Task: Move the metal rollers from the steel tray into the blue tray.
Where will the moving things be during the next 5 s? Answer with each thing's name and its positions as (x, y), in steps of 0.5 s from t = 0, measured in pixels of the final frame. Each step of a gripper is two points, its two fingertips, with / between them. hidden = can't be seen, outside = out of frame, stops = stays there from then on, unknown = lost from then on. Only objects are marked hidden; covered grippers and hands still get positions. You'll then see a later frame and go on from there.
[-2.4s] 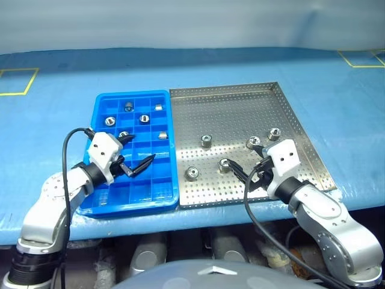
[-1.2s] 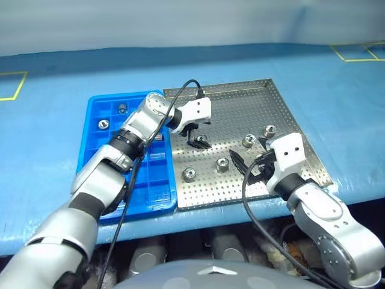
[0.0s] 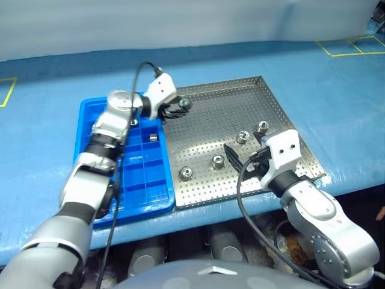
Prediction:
metal roller: (185, 105) (131, 124) (114, 145) (116, 147) hidden hidden hidden hidden (98, 159) hidden hidden
metal roller: (186, 173) (194, 174) (200, 174) (200, 174) (192, 173) (187, 173) (187, 168) (200, 150) (157, 130) (123, 161) (130, 164)
metal roller: (218, 161) hidden hidden (235, 165) (225, 163) (219, 162) (216, 161) (215, 160) (221, 161) hidden hidden
metal roller: (243, 137) (254, 142) (261, 145) hidden (247, 139) (243, 138) (239, 135) (238, 134) hidden (262, 144) (263, 144)
metal roller: (262, 128) (276, 133) (283, 137) (284, 138) (271, 132) (263, 128) (258, 125) (257, 124) (265, 126) (283, 135) (284, 136)
metal roller: hidden (292, 158) (299, 163) (299, 163) hidden (279, 149) (276, 147) (276, 146) (282, 150) (300, 161) (301, 162)
left gripper: (187, 101)/(186, 113) (130, 120)/(135, 133) (120, 135)/(127, 149) (158, 104)/(168, 128) (196, 134)/(191, 158) (198, 161)/(184, 180) (194, 165)/(185, 178) (209, 148)/(202, 160) (166, 123)/(165, 138) (131, 153)/(134, 166) (137, 147)/(144, 166)
right gripper: (224, 144)/(253, 132) (186, 147)/(209, 131) (174, 150)/(196, 133) (198, 148)/(222, 134) (226, 156)/(253, 146) (231, 160)/(260, 153) (232, 159)/(262, 153) (232, 154)/(262, 148) (202, 143)/(229, 133) (172, 156)/(192, 138) (170, 166)/(189, 146)

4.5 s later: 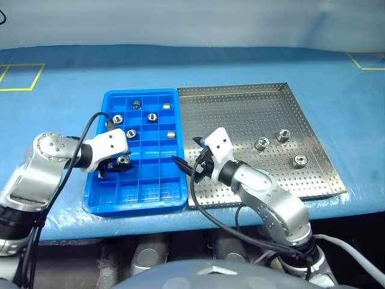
metal roller: hidden hidden hidden (100, 157) (90, 165) (102, 158) (115, 152) (124, 146) (120, 147) (117, 148) (111, 151)
metal roller: (123, 161) (130, 164) (134, 169) hidden hidden hidden hidden (140, 166) (136, 166) (133, 167) (128, 169)
metal roller: hidden hidden (235, 165) (223, 162) (212, 159) (176, 166) (140, 173) (108, 185) (107, 187) (107, 190) (99, 192)
metal roller: (262, 144) (263, 144) (262, 144) (247, 138) (235, 133) (248, 139) (261, 146) (271, 150) (267, 149) (264, 148) hidden
metal roller: (283, 135) (284, 136) (283, 136) (267, 128) (253, 122) (268, 130) (283, 137) (294, 143) (290, 141) (286, 140) (279, 136)
metal roller: (300, 161) (301, 162) (299, 161) (285, 152) (271, 143) (285, 153) (299, 163) (309, 170) (306, 168) (302, 167) (295, 161)
left gripper: (131, 153)/(134, 166) (137, 147)/(144, 166) (158, 128)/(166, 152) (223, 131)/(225, 154) (218, 157)/(217, 169) (179, 162)/(182, 175) (140, 167)/(147, 182) (106, 179)/(115, 192) (107, 179)/(114, 195) (109, 180)/(113, 198) (156, 115)/(171, 140)
right gripper: (172, 156)/(192, 138) (170, 166)/(189, 146) (173, 170)/(190, 148) (227, 175)/(253, 163) (230, 176)/(257, 166) (196, 177)/(218, 160) (161, 178)/(178, 154) (131, 180)/(143, 151) (134, 178)/(146, 150) (138, 176)/(150, 149) (183, 140)/(205, 121)

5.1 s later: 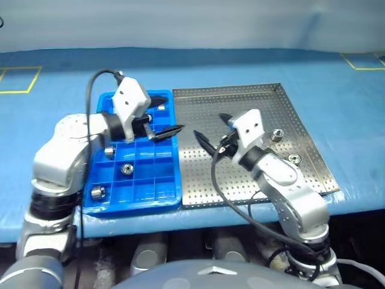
metal roller: (109, 152) (98, 158) (100, 157) (106, 154) (115, 149) (124, 144) (126, 143) (112, 151) (106, 154) stops
metal roller: (127, 170) (117, 175) (119, 175) (124, 172) (131, 168) (139, 164) (140, 163) (129, 169) (123, 172) (123, 173) hidden
metal roller: (98, 193) (89, 202) (91, 201) hidden hidden hidden hidden (96, 194) (94, 196) stops
metal roller: hidden (244, 140) (245, 139) (224, 139) (191, 138) (158, 136) (159, 143) hidden (143, 152) stops
metal roller: (277, 135) hidden hidden hidden hidden (297, 146) (297, 146) hidden hidden hidden hidden
metal roller: (294, 160) (282, 152) (283, 153) (290, 157) (300, 165) (310, 173) (312, 174) hidden hidden hidden hidden
left gripper: (168, 99)/(185, 126) (200, 128)/(218, 149) (192, 133)/(212, 153) (179, 136)/(201, 153) (159, 138)/(185, 153) (139, 140)/(168, 153) (143, 135)/(172, 150) (174, 134)/(198, 154) (183, 135)/(206, 155) (184, 136)/(207, 156) (173, 135)/(197, 152)
right gripper: (194, 131)/(218, 114) (232, 131)/(256, 127) (232, 133)/(252, 132) (214, 135)/(230, 133) (184, 138)/(196, 132) (153, 141)/(163, 131) (150, 145)/(161, 133) (231, 115)/(253, 111) (259, 117)/(285, 122) (261, 124)/(283, 130) (238, 122)/(256, 123)

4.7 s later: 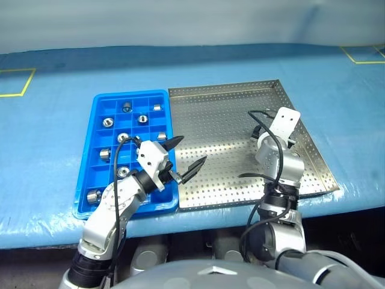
metal roller: (105, 155) (105, 155) (110, 152) (121, 146) (121, 146) (106, 153) (105, 153) (105, 154) (105, 154) (106, 154) (110, 152)
metal roller: (123, 173) hidden hidden (137, 165) (139, 164) hidden hidden hidden (123, 171) (124, 171) (127, 170)
metal roller: (141, 152) (143, 152) (148, 150) (157, 147) (157, 147) hidden hidden hidden hidden hidden hidden
metal roller: hidden hidden (193, 130) (168, 158) (173, 163) (161, 167) hidden hidden hidden hidden hidden
metal roller: hidden hidden (298, 163) (308, 171) (307, 171) hidden hidden hidden (290, 157) (290, 158) (254, 158)
left gripper: (184, 136)/(207, 156) (166, 134)/(191, 150) (145, 135)/(171, 147) (125, 139)/(154, 150) (141, 134)/(168, 149) (165, 130)/(191, 148) (169, 132)/(193, 149) (172, 133)/(195, 150) (174, 134)/(196, 151) (172, 134)/(196, 151) (156, 135)/(181, 149)
right gripper: (260, 126)/(280, 131) (223, 120)/(239, 118) (187, 132)/(200, 123) (161, 164)/(172, 152) (179, 162)/(196, 150) (255, 140)/(288, 143) (263, 144)/(293, 149) (270, 148)/(298, 154) (277, 152)/(300, 158) (281, 154)/(299, 160) (246, 159)/(261, 157)

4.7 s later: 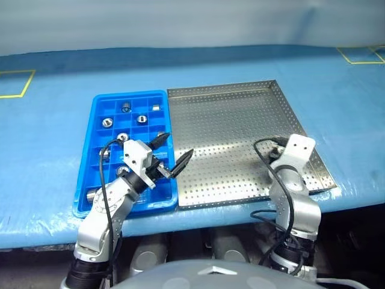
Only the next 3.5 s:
metal roller: (105, 155) (113, 151) (122, 146) (128, 143) (127, 144) (126, 142) (123, 144) (120, 145)
metal roller: (122, 172) (130, 169) (138, 166) (143, 163) (142, 163) (140, 162) (137, 163) (135, 164)
metal roller: (93, 196) hidden hidden hidden hidden hidden hidden (106, 184)
metal roller: hidden hidden hidden (163, 146) (162, 147) (161, 145) (158, 145) (155, 146)
metal roller: (282, 151) (234, 163) (187, 174) (157, 184) (158, 186) (157, 184) (155, 184) (153, 184)
left gripper: (170, 133)/(193, 149) (147, 136)/(173, 150) (124, 140)/(152, 150) (112, 138)/(143, 148) (116, 132)/(147, 142) (115, 119)/(147, 129) (115, 123)/(144, 137) (114, 127)/(141, 144)
right gripper: (274, 149)/(291, 152) (227, 165)/(242, 161) (179, 181)/(192, 169) (148, 193)/(159, 177) (151, 181)/(162, 165) (192, 134)/(208, 125) (201, 145)/(217, 134) (210, 155)/(226, 143)

